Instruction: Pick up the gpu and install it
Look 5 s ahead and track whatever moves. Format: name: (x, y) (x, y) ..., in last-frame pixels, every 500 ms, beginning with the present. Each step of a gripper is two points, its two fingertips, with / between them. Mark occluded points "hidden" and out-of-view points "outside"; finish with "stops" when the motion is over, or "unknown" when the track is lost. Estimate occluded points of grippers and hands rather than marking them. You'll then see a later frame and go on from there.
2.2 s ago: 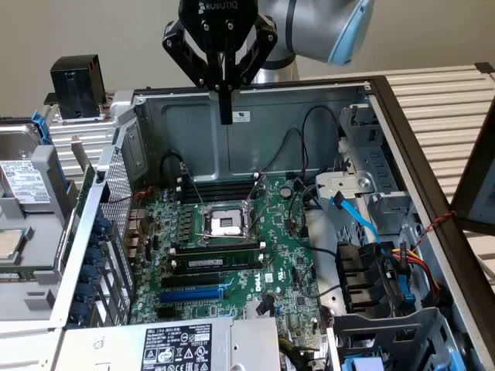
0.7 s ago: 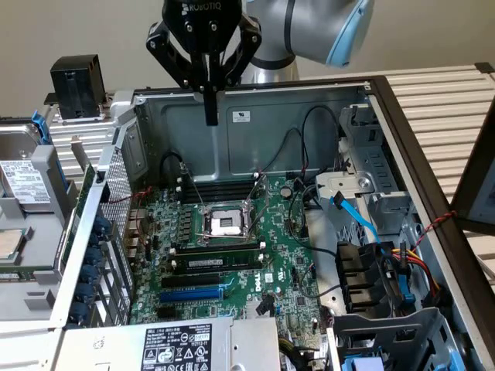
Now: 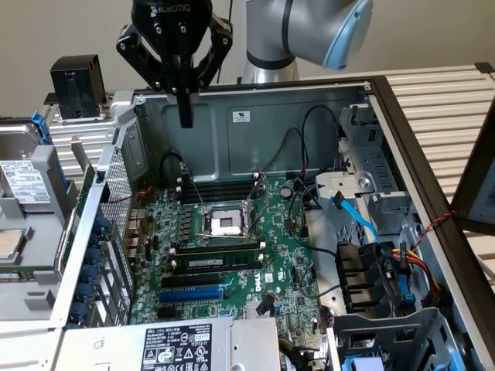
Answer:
black Robotiq gripper: (184, 128)/(190, 128) (166, 129)/(172, 129) (147, 130)/(153, 130) (128, 132)/(135, 131) (109, 133)/(115, 133) (91, 134)/(97, 134) (72, 136)/(78, 136) (53, 138)/(59, 137) (35, 140)/(41, 139) (23, 141)/(29, 140) (22, 141)/(28, 140)

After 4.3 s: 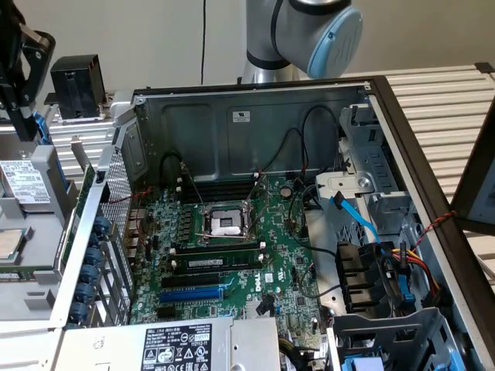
black Robotiq gripper: (23, 141)/(29, 140) (22, 141)/(29, 140) (22, 141)/(28, 140) (21, 141)/(27, 140) (20, 142)/(26, 141) (21, 146)/(27, 146) (21, 151)/(27, 150) (21, 156)/(28, 155) (22, 160)/(31, 159) (21, 165)/(38, 163) (21, 171)/(45, 167)

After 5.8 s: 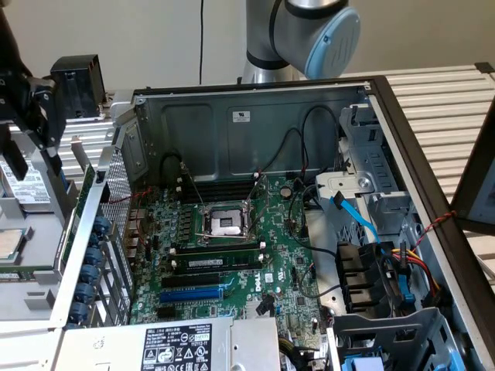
black Robotiq gripper: (21, 179)/(57, 174) (23, 183)/(59, 177) (26, 187)/(61, 181) (26, 193)/(62, 186) (28, 198)/(63, 191) (31, 201)/(66, 194) (34, 207)/(68, 199) (37, 212)/(71, 205) (40, 217)/(73, 211) (44, 223)/(76, 217) (47, 226)/(78, 220)

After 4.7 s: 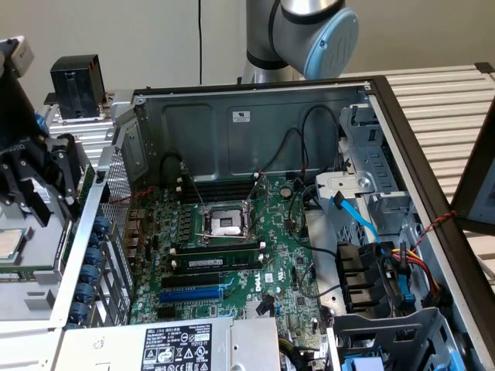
black Robotiq gripper: (45, 225)/(77, 219) (49, 227)/(79, 221) (52, 229)/(81, 223) (54, 231)/(82, 225) (57, 233)/(84, 226) (59, 234)/(85, 228) stops

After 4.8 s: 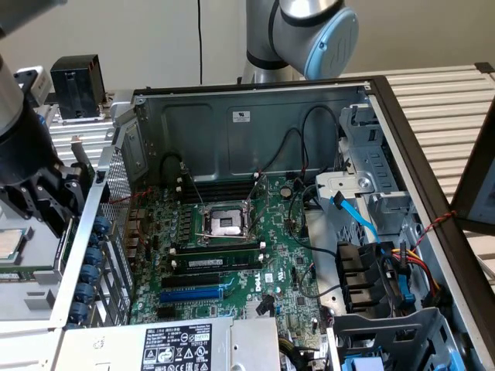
black Robotiq gripper: (60, 237)/(87, 231) (60, 237)/(88, 232) (61, 237)/(86, 232) (64, 236)/(81, 233) (67, 234)/(77, 233) stops

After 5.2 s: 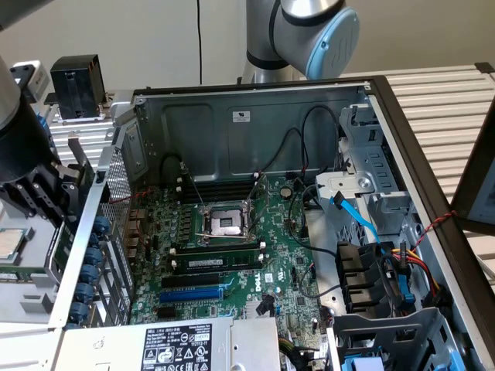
green graphics card: (73, 219) (71, 214) (68, 209) (65, 202) (59, 189) (54, 176) (48, 163) (42, 150) (39, 141) (37, 136) (36, 131)
black Robotiq gripper: (65, 231)/(73, 230) (63, 227)/(72, 226) (61, 222)/(69, 222) (58, 217)/(67, 216) (52, 204)/(61, 203) (47, 190)/(56, 189) (41, 177)/(50, 175) (36, 163)/(45, 162) (32, 155)/(41, 153) (30, 150)/(40, 148) (29, 145)/(38, 143)

